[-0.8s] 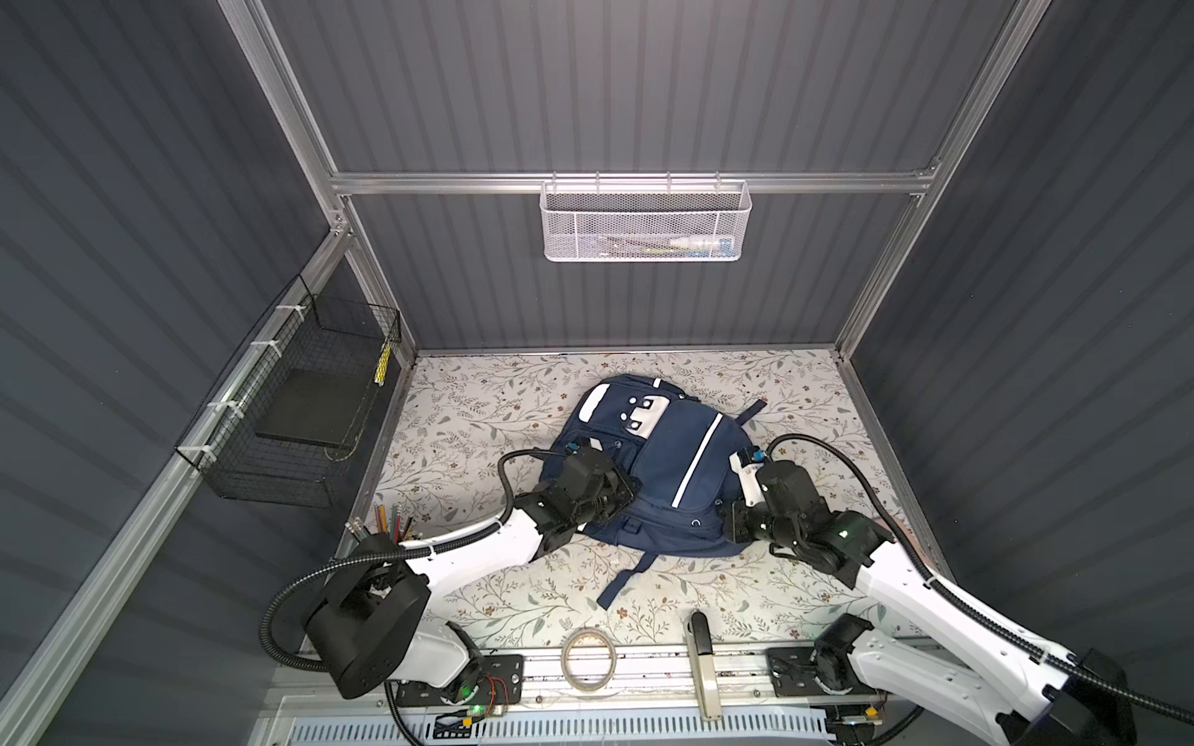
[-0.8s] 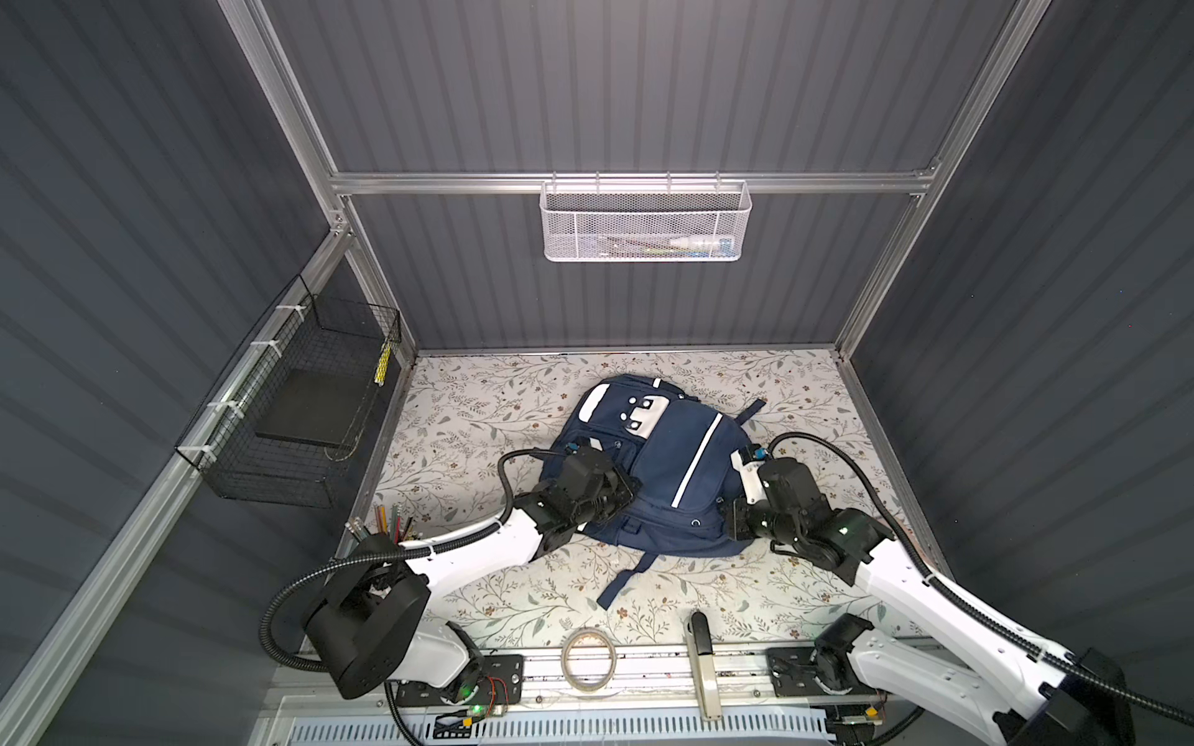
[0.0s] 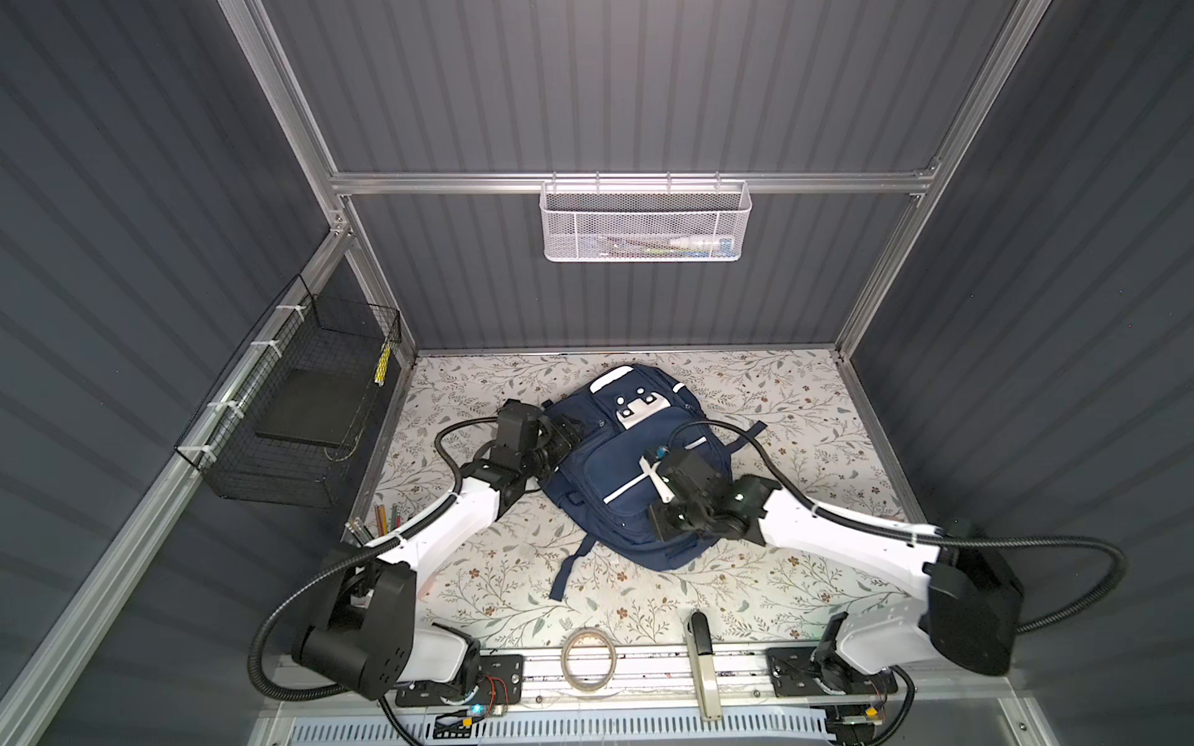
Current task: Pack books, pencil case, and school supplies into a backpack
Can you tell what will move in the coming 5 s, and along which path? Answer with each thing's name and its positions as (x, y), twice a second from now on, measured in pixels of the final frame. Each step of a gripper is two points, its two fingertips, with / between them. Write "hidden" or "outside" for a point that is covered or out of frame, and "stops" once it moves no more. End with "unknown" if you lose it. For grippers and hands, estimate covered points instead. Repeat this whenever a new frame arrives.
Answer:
robot's left gripper: (562, 449)/(583, 427) (572, 493)/(590, 470) (580, 483)/(581, 482) (564, 479)/(565, 478) (538, 456)/(550, 443) (541, 476)/(557, 452) (573, 475)/(573, 474) (575, 476)/(575, 475) (581, 470)/(582, 469) (567, 466)/(587, 439) (554, 462)/(585, 437)
robot's right gripper: (648, 515)/(649, 514) (596, 498)/(596, 498) (618, 501)/(619, 500) (678, 474)/(679, 473) (650, 500)/(651, 500) (584, 501)/(585, 501) (589, 505)/(590, 505) (635, 491)/(636, 491) (646, 480)/(647, 479) (688, 476)/(689, 475) (716, 476)/(736, 472)

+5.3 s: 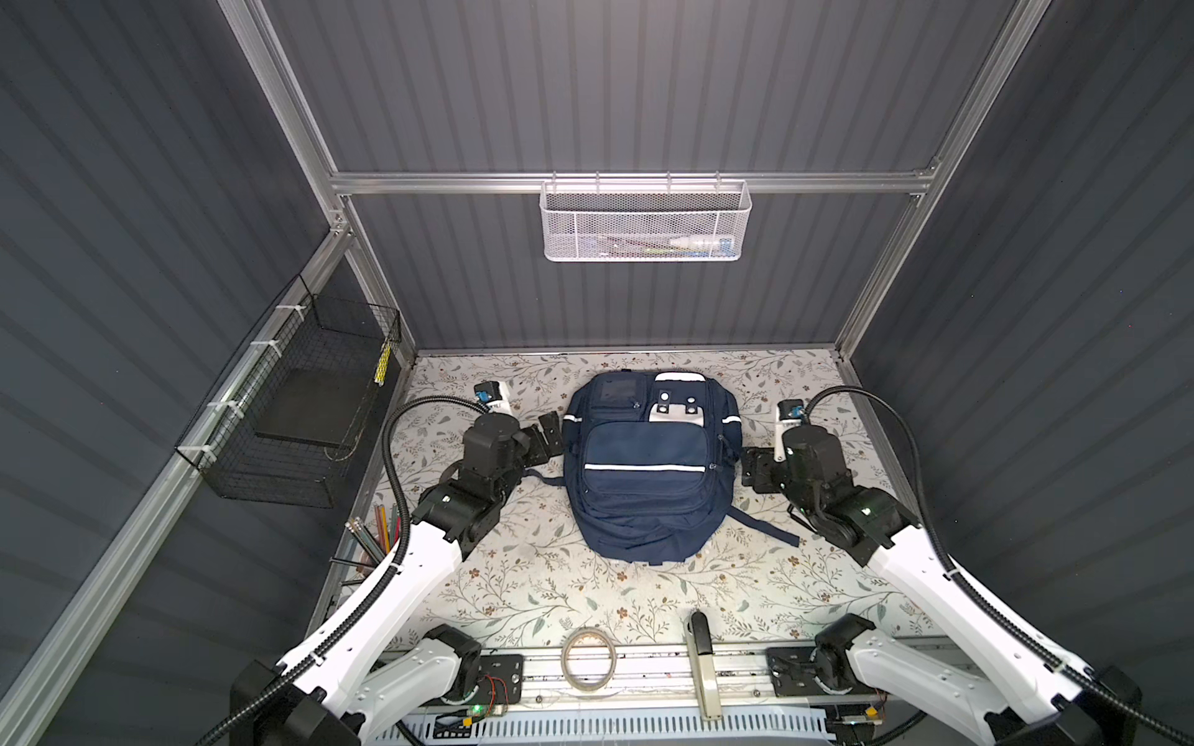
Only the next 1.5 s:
robot's left gripper: (506, 429)/(553, 418) (454, 462)/(500, 459) (446, 469)/(490, 462) (460, 454)/(503, 449)
robot's right gripper: (741, 451)/(780, 449) (804, 483)/(843, 493) (797, 454)/(836, 461) (776, 446)/(815, 449)

